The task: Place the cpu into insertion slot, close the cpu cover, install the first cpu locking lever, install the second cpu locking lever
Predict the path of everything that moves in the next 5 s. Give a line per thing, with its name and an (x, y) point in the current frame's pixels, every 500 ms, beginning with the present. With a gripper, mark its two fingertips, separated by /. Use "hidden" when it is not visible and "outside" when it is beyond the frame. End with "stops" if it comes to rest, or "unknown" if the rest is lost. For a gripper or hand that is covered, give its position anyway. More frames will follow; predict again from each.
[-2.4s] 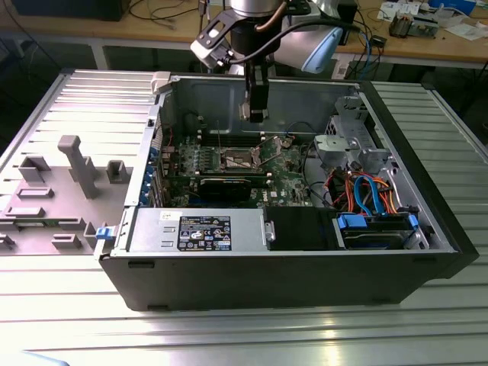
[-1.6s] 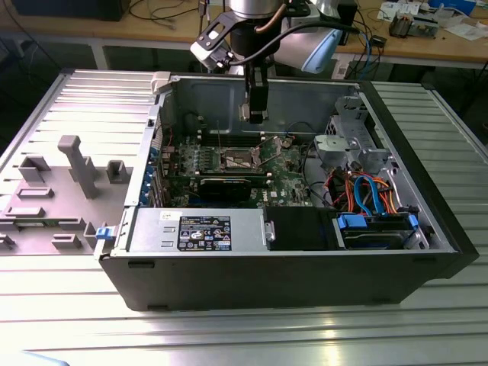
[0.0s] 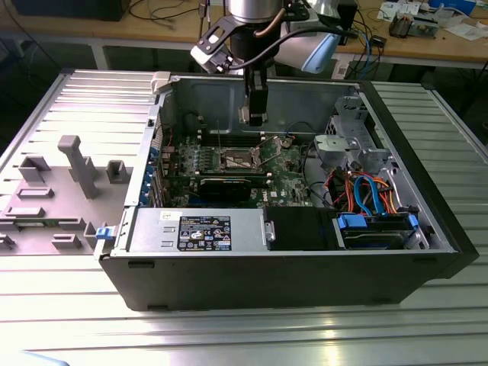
silver CPU chip: (253, 115) (253, 116) (253, 116) (253, 117) (253, 118) (252, 119) (252, 121) (252, 123) stops
gripper: (255, 124)/(253, 109) (255, 125)/(253, 110) (255, 125)/(253, 110) (255, 126)/(253, 111) (254, 127)/(253, 112) (254, 128)/(252, 113) (254, 129)/(252, 114) (254, 131)/(252, 116) stops

